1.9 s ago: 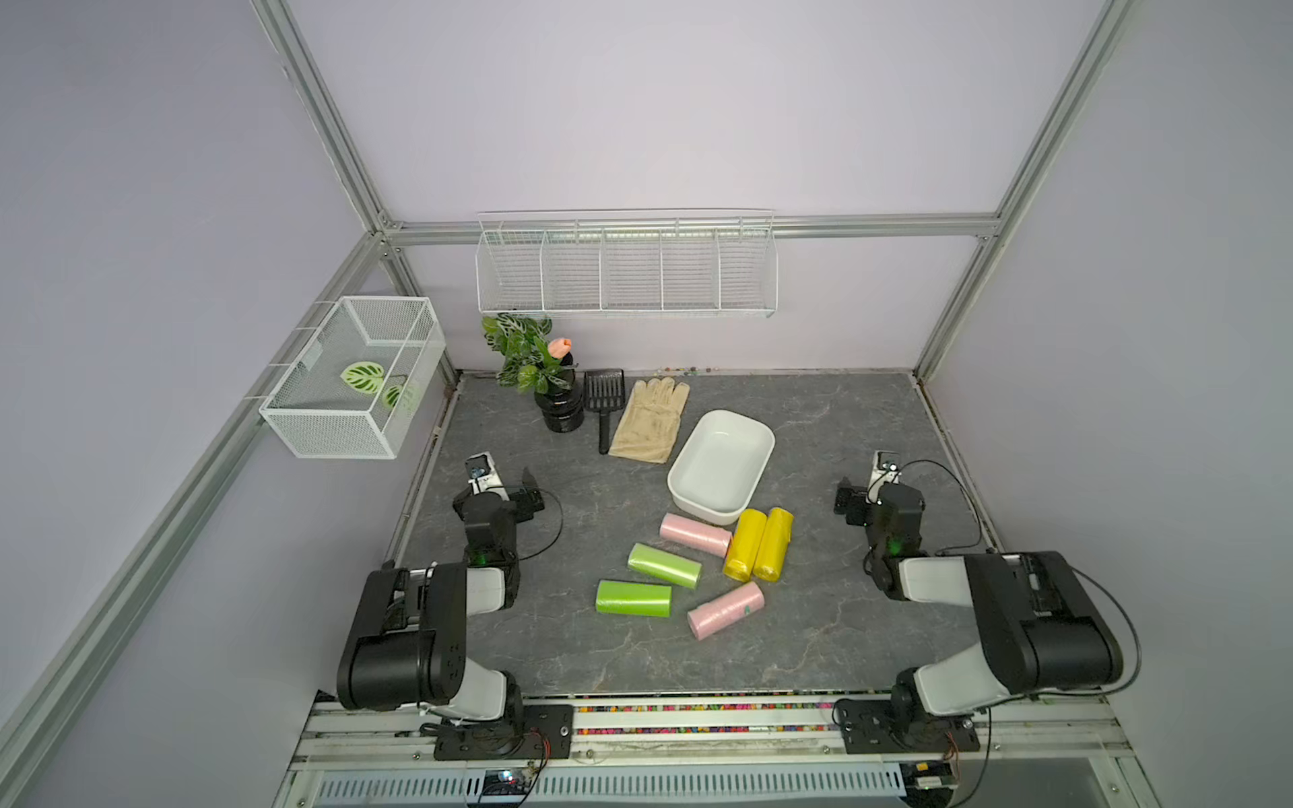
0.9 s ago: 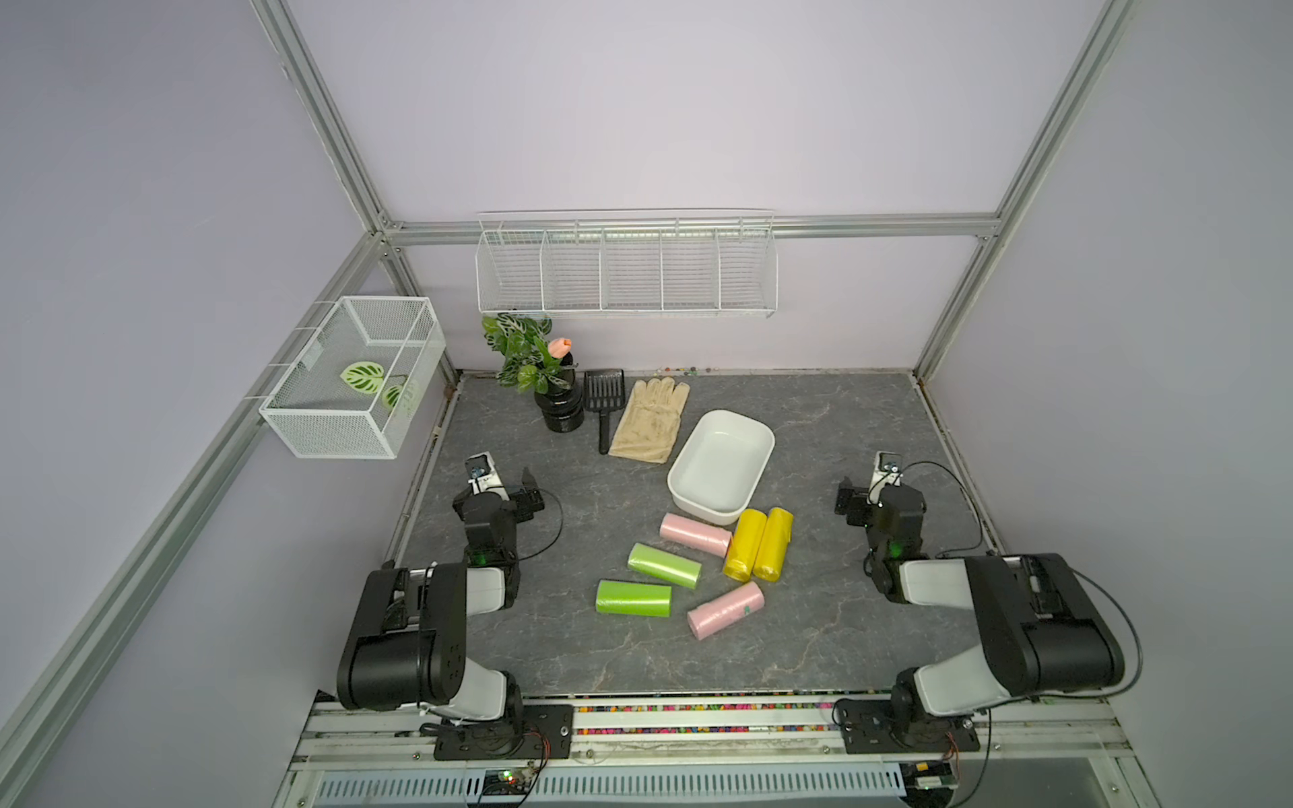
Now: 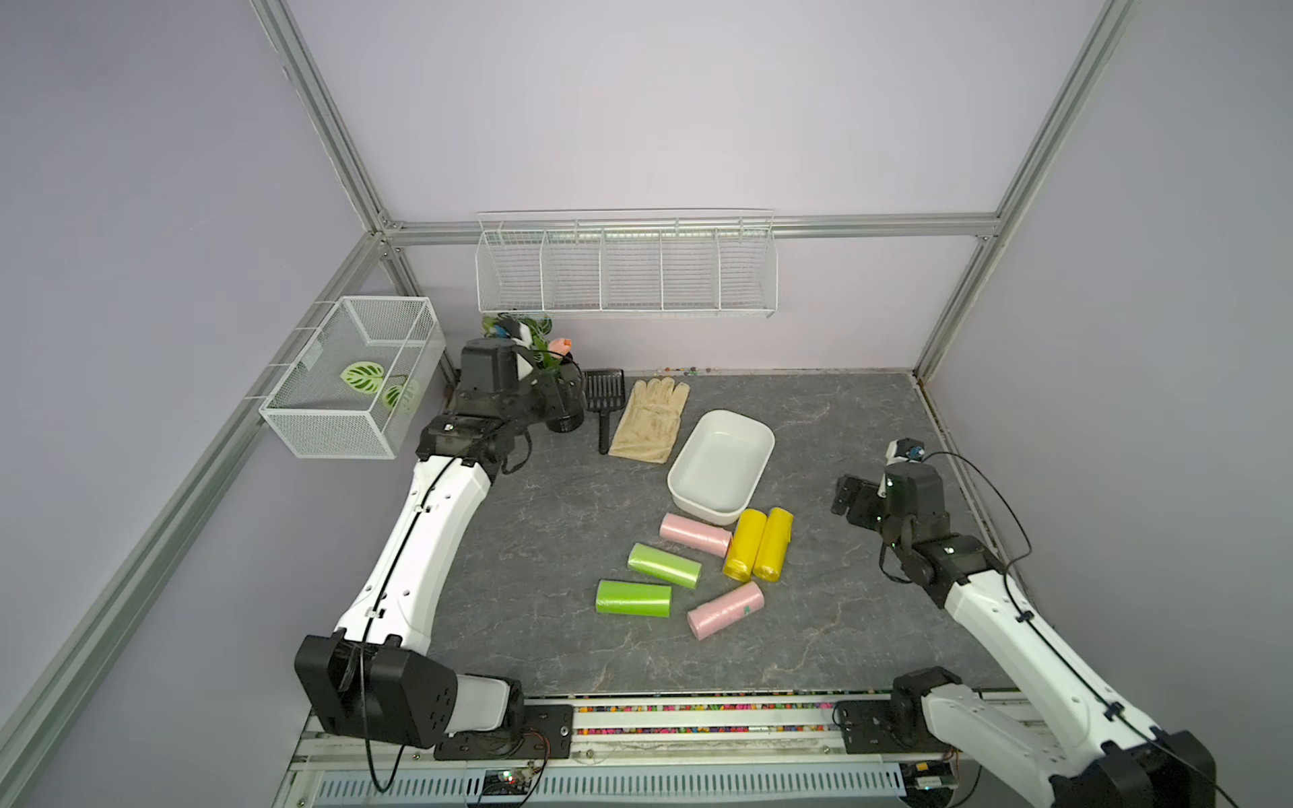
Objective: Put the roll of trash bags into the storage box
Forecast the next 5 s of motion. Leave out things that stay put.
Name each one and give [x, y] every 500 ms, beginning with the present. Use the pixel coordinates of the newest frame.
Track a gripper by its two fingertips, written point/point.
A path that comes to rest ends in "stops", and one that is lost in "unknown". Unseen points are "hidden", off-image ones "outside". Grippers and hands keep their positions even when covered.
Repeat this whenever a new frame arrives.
robot's left gripper: [530, 391]/[583, 379] [603, 479]/[647, 475] [634, 433]/[676, 432] [667, 439]/[703, 445] [683, 450]/[695, 452] [680, 466]/[683, 466] [672, 469]/[677, 468] [661, 465]/[685, 463] [593, 435]/[625, 426] [521, 479]/[566, 468] [519, 488]/[562, 474]
robot's right gripper: [839, 482]/[890, 497] [804, 513]/[854, 524] [791, 527]/[839, 537] [791, 527]/[839, 537] [788, 530]/[836, 539] [788, 530]/[836, 540] [787, 534]/[829, 547] [775, 540]/[811, 553] [765, 538]/[799, 549] [772, 548]/[804, 558] [775, 555]/[808, 565]

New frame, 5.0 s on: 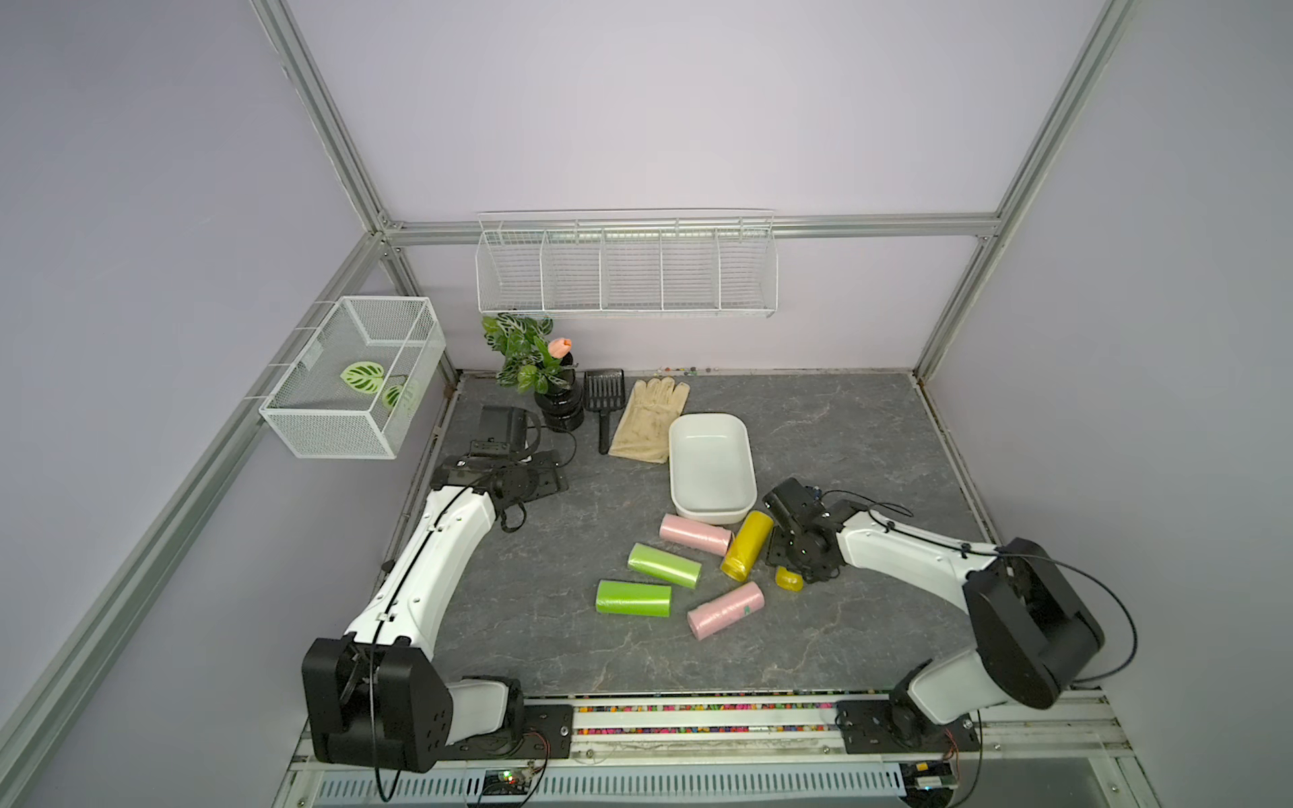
yellow trash bag roll: [790, 555] [790, 555] [812, 541] [808, 485] [755, 485] [717, 485] [711, 489] [714, 489] [713, 499] stops
robot's right gripper: [774, 555]/[806, 565] [777, 562]/[802, 567] [801, 547]/[827, 548] [803, 498]/[828, 485] [759, 505]/[770, 481] [724, 502]/[727, 480] [722, 512]/[723, 491] [722, 505]/[722, 485] [722, 516]/[721, 498] stops

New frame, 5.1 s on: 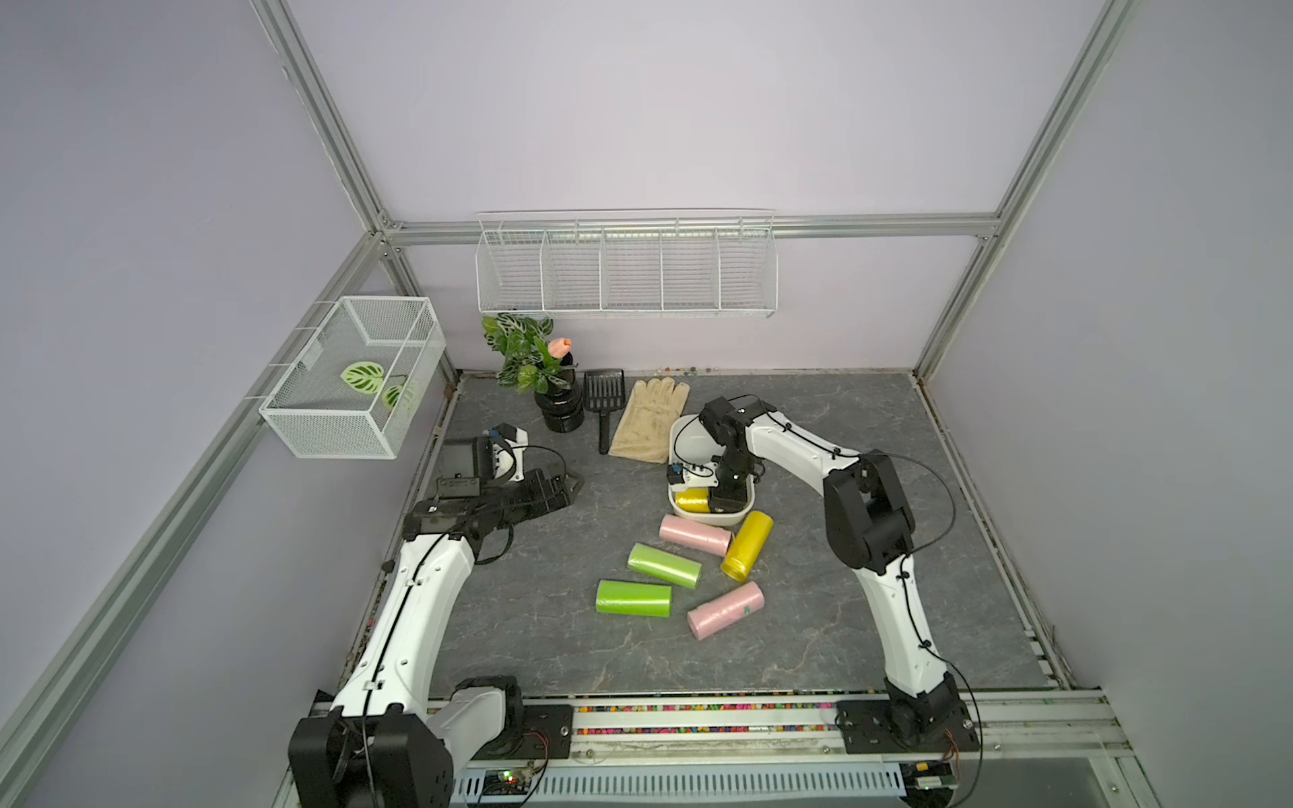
yellow trash bag roll: [747, 545] [747, 545] [747, 545] [747, 545] [747, 545] [747, 545] [747, 546] [748, 548] [753, 549] [771, 518] [765, 483]
pink trash bag roll: [725, 610] [725, 610] [725, 610] [725, 610] [725, 610] [725, 610] [725, 610] [725, 610] [726, 611] [732, 627] [735, 636]
robot's right gripper: [716, 518]/[716, 499] [716, 511]/[716, 484] [726, 505]/[739, 459] [748, 510]/[790, 496] [775, 541]/[816, 552] [749, 537]/[792, 550] [740, 540]/[777, 549] [733, 544]/[762, 551] [747, 553]/[759, 555] [777, 536]/[792, 536] [766, 495]/[778, 485]

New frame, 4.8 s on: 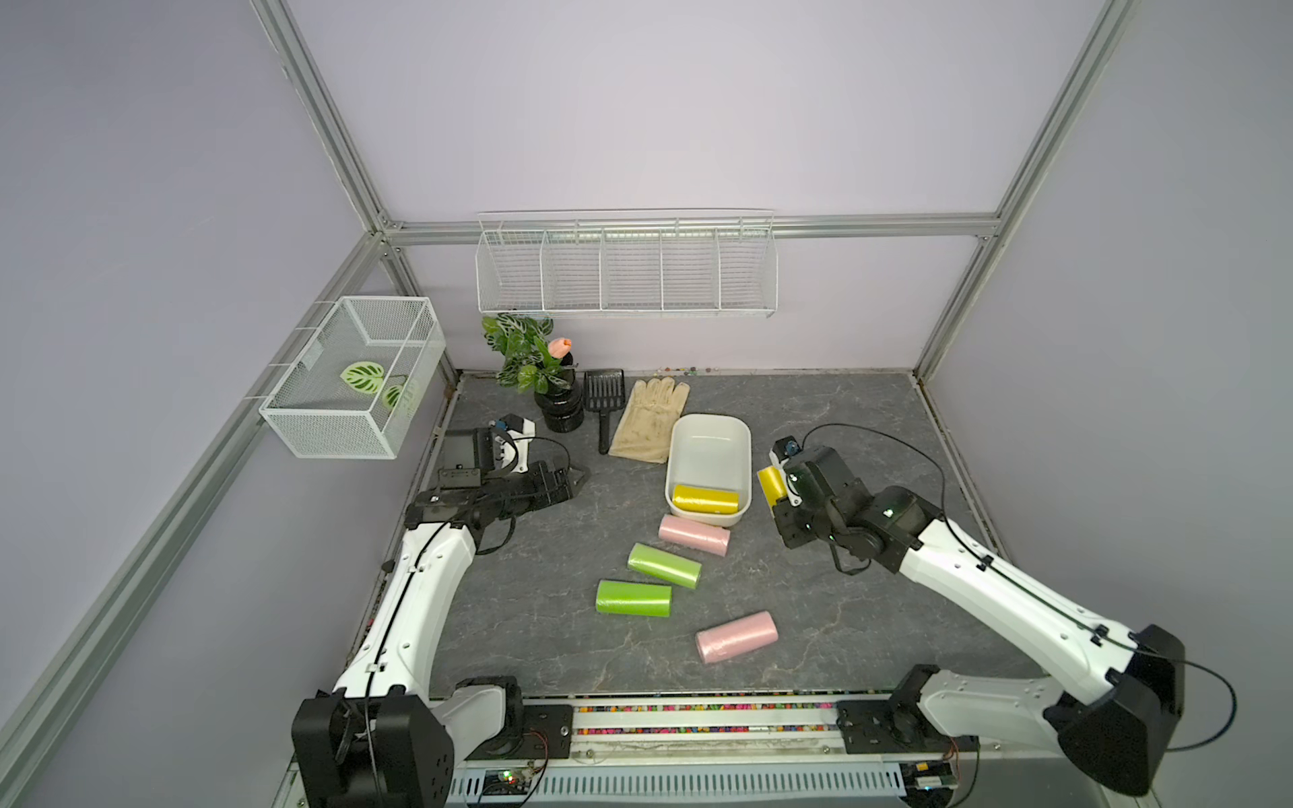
yellow trash bag roll: [782, 499] [740, 460] [715, 450] [709, 471] [709, 482] stops
robot's right gripper: [779, 510]/[793, 505] [746, 469]/[754, 456] [715, 453]/[718, 440] [713, 476]/[715, 464] [714, 488]/[715, 476] [711, 493]/[712, 479] [708, 494]/[710, 474] [708, 489]/[716, 454] [729, 476]/[759, 432] [768, 484]/[814, 486] [765, 553]/[812, 571]

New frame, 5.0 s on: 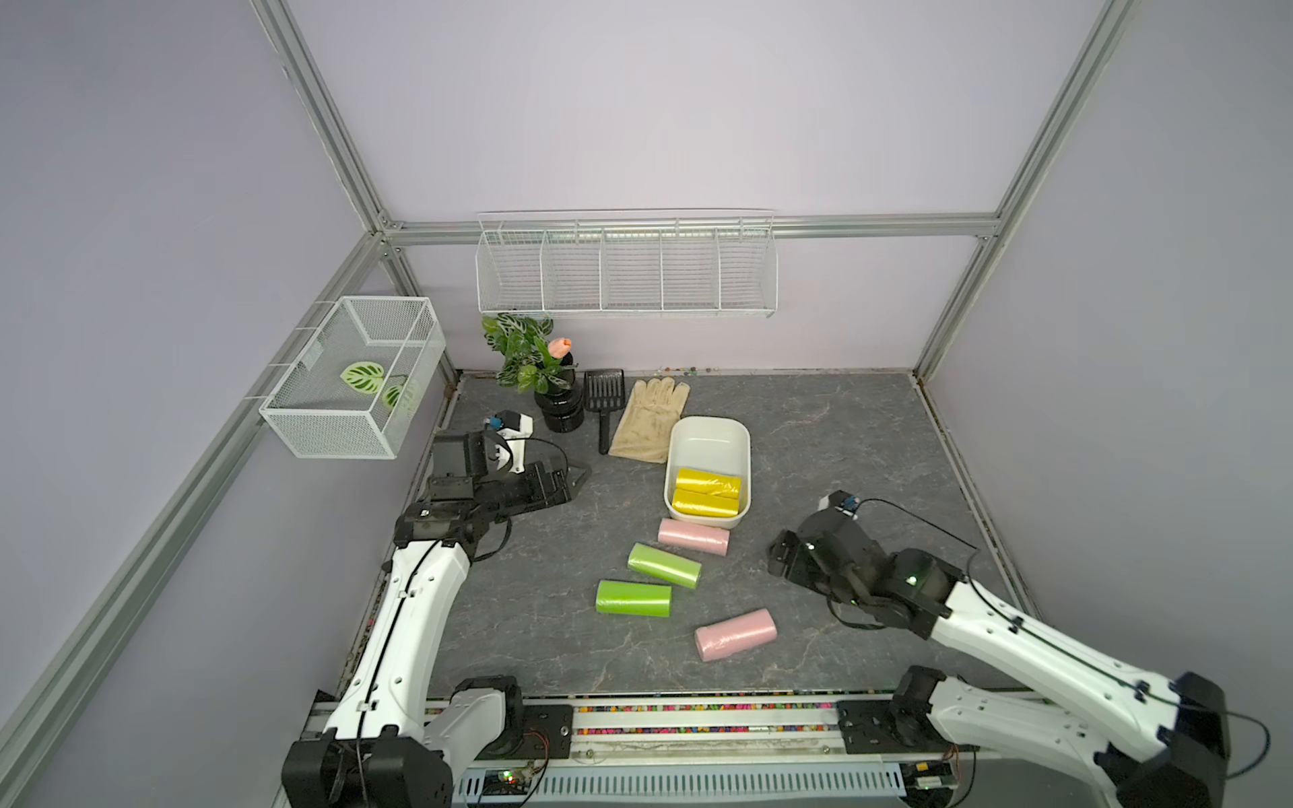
pink trash bag roll: [735, 634] [735, 634] [735, 634] [735, 634] [732, 634] [730, 631] [735, 618] [763, 579] [844, 533] [857, 484] [819, 442]
robot's right gripper: [769, 548]/[815, 566] [773, 589]/[819, 627] [741, 606]/[785, 647] [719, 611]/[757, 652] [715, 608]/[747, 648] [718, 619]/[737, 642] [724, 607]/[742, 627] [752, 563]/[772, 581] [840, 516]/[858, 535] [867, 477]/[891, 491] [800, 420]/[823, 418]

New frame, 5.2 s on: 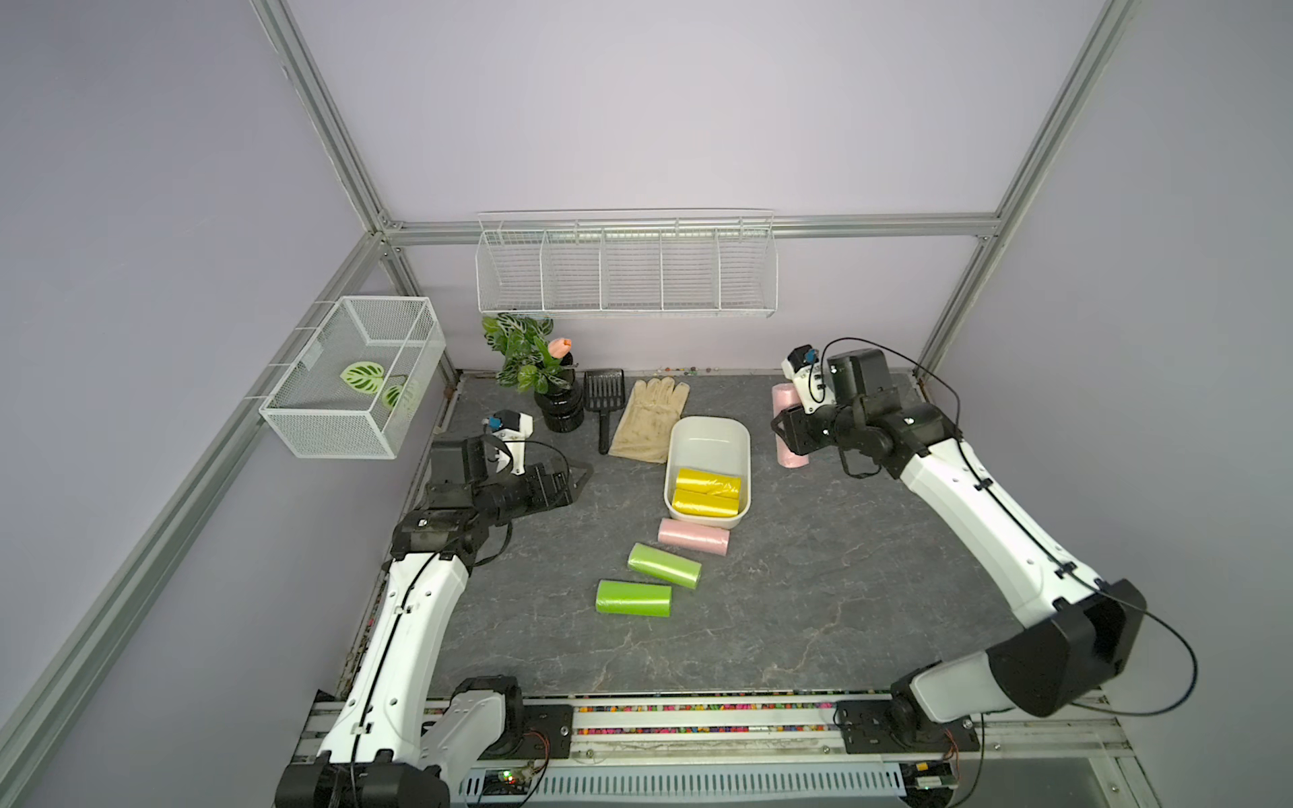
yellow trash bag roll: [705, 503] [705, 503] [705, 503] [705, 503] [705, 503] [705, 507] [711, 531] stops
yellow trash bag roll: [707, 483] [707, 483] [707, 483] [707, 483] [707, 485] [707, 489] [709, 511] stops
pink trash bag roll: [790, 426] [756, 400] [739, 424] [727, 450] [713, 457] [709, 465] [707, 485] stops
pink trash bag roll: [693, 537] [693, 537] [693, 537] [693, 537] [693, 537] [693, 539] [691, 568] stops
robot's right gripper: [773, 424]/[793, 417] [740, 405]/[755, 392] [730, 434]/[737, 417] [719, 461]/[724, 444] [706, 464]/[707, 445] [702, 476]/[701, 459] [703, 499]/[701, 481] [697, 499]/[695, 478] [697, 488]/[695, 462] [701, 482]/[704, 455] [715, 533]/[741, 488]

